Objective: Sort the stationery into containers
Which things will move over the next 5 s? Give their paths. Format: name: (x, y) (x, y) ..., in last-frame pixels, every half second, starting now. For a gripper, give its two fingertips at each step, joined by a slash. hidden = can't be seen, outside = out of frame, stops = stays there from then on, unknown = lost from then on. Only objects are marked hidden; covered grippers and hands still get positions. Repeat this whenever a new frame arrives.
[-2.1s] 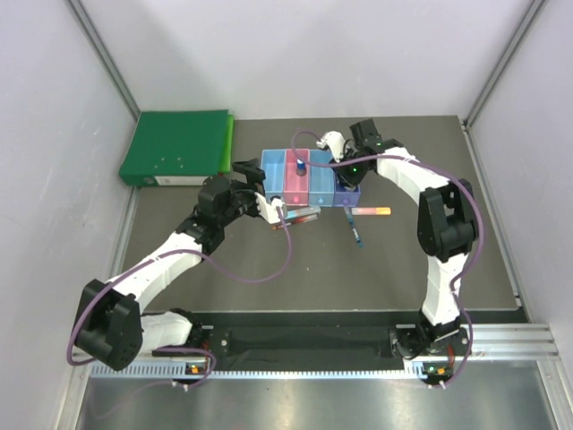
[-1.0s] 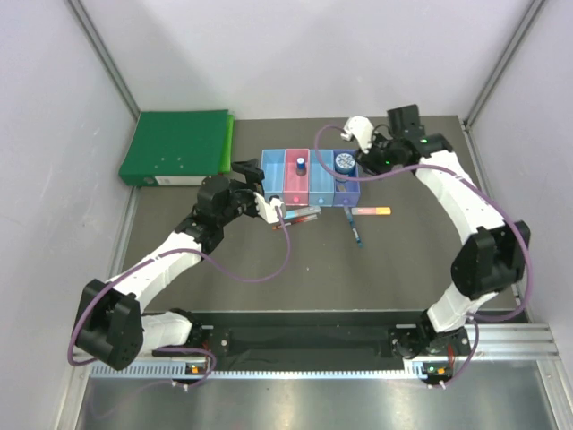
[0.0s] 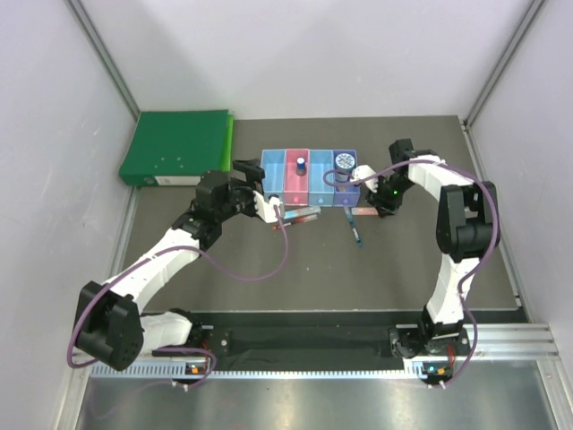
orange highlighter: (371, 211) (371, 210) (376, 223) (382, 200) (341, 158) (326, 165) (320, 167) (316, 169) (315, 174) stops
robot's left gripper: (259, 161)/(263, 191) (257, 159)/(262, 189) (252, 157)/(258, 187) (252, 155)/(258, 184) (250, 153)/(256, 182) (246, 155)/(253, 184) (246, 156)/(253, 185) (245, 157)/(252, 186) (246, 157)/(253, 186) (263, 170)/(267, 200) (288, 182)/(287, 212)
robot's right gripper: (381, 216)/(383, 206) (381, 214)/(381, 209) (386, 229)/(387, 225) (392, 207)/(394, 203) (345, 167)/(348, 165) (326, 174)/(330, 174) (320, 175)/(324, 175) (318, 179)/(322, 178) (315, 177)/(323, 176) (316, 158)/(329, 154) (329, 122)/(352, 107)

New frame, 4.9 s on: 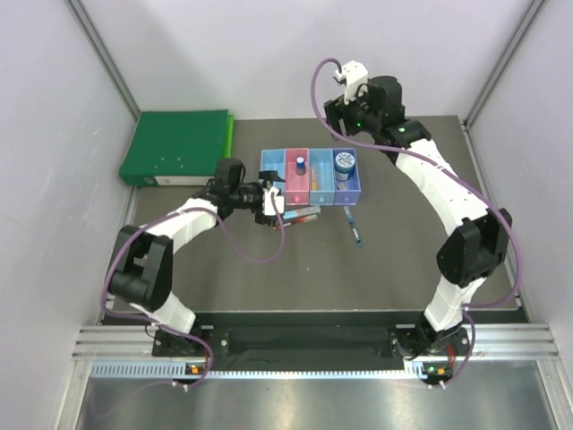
light blue highlighter: (302, 212) (302, 212) (302, 212) (302, 212) (302, 211) (304, 211) (307, 212) (303, 216) (298, 221) (290, 229) (282, 238)
robot's left gripper: (286, 183)/(285, 213) (291, 197)/(287, 218) (293, 202)/(291, 216) (299, 201)/(296, 214) (293, 212)/(288, 223) (295, 208)/(290, 219) (294, 209)/(291, 215) (293, 208)/(290, 214) (286, 209)/(284, 215) (272, 226)/(270, 231) (265, 234)/(263, 237)
robot's right gripper: (326, 124)/(348, 110) (334, 126)/(357, 111) (336, 126)/(360, 111) (340, 124)/(364, 110) (341, 124)/(366, 110) (342, 122)/(367, 109) (344, 121)/(369, 108) (346, 120)/(371, 108) stops

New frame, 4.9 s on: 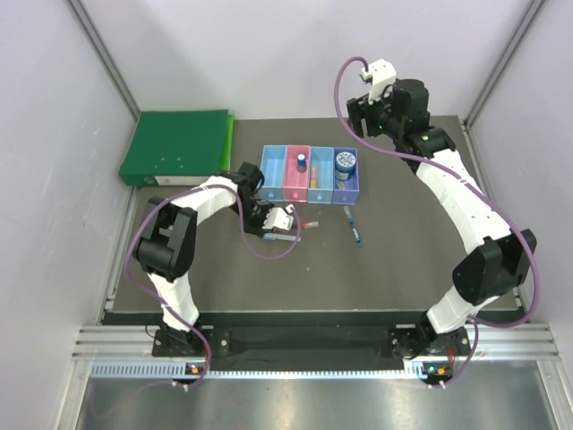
light blue highlighter: (282, 237) (282, 242) (284, 245) (296, 226) (305, 179) (315, 160) (318, 164) (323, 168) (325, 168) hidden (324, 174)
robot's left gripper: (265, 233)/(263, 237) (267, 238)/(263, 246) (271, 241)/(269, 245) (279, 227)/(278, 232) (291, 184)/(293, 189) (303, 168)/(307, 171) (301, 179)/(306, 182) (313, 177)/(317, 180) (315, 179)/(320, 182) (317, 181)/(326, 186) (315, 178)/(326, 184)
robot's right gripper: (350, 121)/(375, 108) (351, 122)/(376, 109) (351, 121)/(377, 109) (357, 123)/(384, 110) (372, 121)/(402, 111) (376, 120)/(406, 110) (376, 125)/(406, 115) stops

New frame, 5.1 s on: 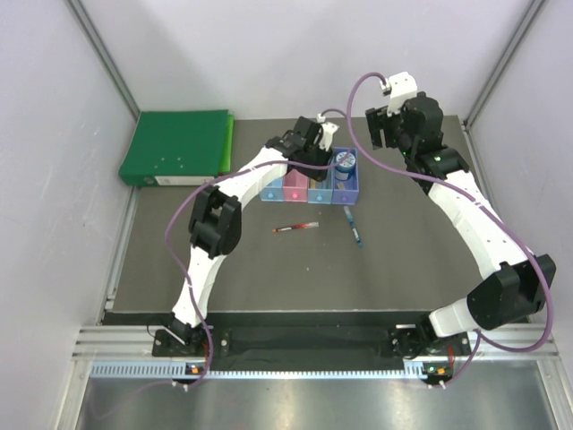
robot's left gripper: (314, 172)/(325, 178) (304, 154)/(315, 160) (291, 163)/(297, 167) (290, 173)/(303, 181) (289, 167)/(305, 176) (300, 179)/(304, 182) (304, 184)/(304, 184) (306, 187)/(306, 187) (308, 188)/(308, 188) (309, 173)/(309, 173) (299, 172)/(302, 196)

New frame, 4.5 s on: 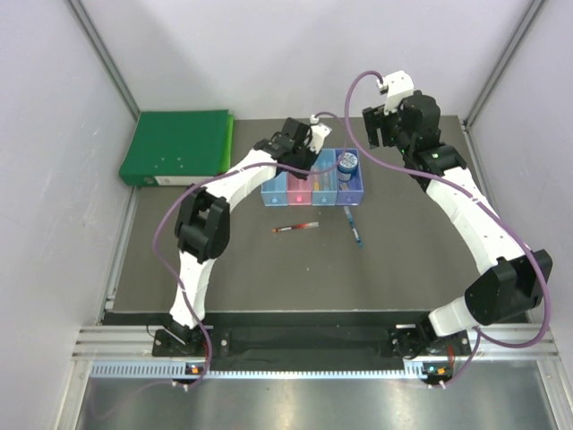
red pen: (295, 228) (295, 228) (295, 228) (295, 228) (295, 228) (296, 227) (301, 195) (283, 160) (279, 165) (281, 175) (282, 176)
robot's left gripper: (309, 174)/(309, 174) (300, 170)/(303, 193) (294, 205)/(292, 226) (294, 212)/(295, 231) (294, 220)/(296, 231) (296, 228)/(296, 228) (303, 202)/(303, 202) (279, 159)/(279, 159) (272, 168)/(272, 168) (269, 165)/(281, 168) (268, 148)/(280, 150)
robot's right gripper: (372, 127)/(401, 116) (372, 127)/(402, 116) (372, 126)/(402, 116) (372, 127)/(402, 116) (373, 127)/(402, 116) (375, 125)/(405, 115) (377, 127)/(407, 117) (378, 127)/(409, 117) (378, 130)/(409, 120) (377, 134)/(408, 123) (361, 191)/(384, 176)

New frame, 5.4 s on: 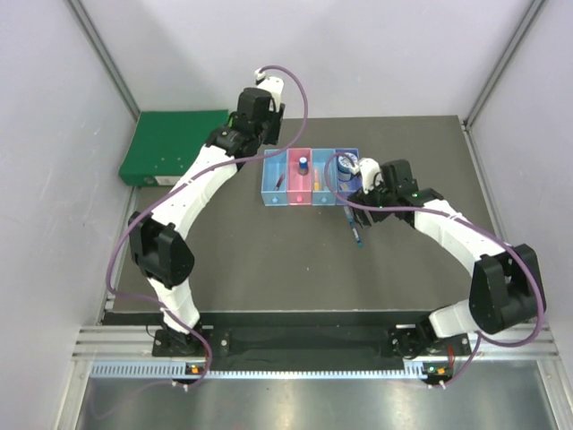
blue pen: (354, 227) (354, 227) (350, 226) (337, 223) (324, 220) (307, 204) (289, 187) (272, 169) (271, 171) stops
robot's left gripper: (261, 126)/(274, 130) (255, 121)/(270, 126) (251, 121)/(267, 127) (246, 123)/(262, 129) (229, 120)/(246, 125) (207, 113)/(227, 116) (191, 109)/(213, 110) (191, 110)/(213, 111) (192, 110)/(214, 111) (194, 111)/(216, 113) (194, 108)/(230, 114)
robot's right gripper: (356, 219)/(374, 205) (352, 232)/(369, 219) (350, 233)/(363, 223) (349, 226)/(349, 226) (336, 224)/(336, 224) (300, 184)/(300, 183) (279, 171)/(279, 171) (269, 165)/(269, 165) (273, 165)/(274, 165) (272, 162)/(278, 161) (290, 139)/(314, 132)

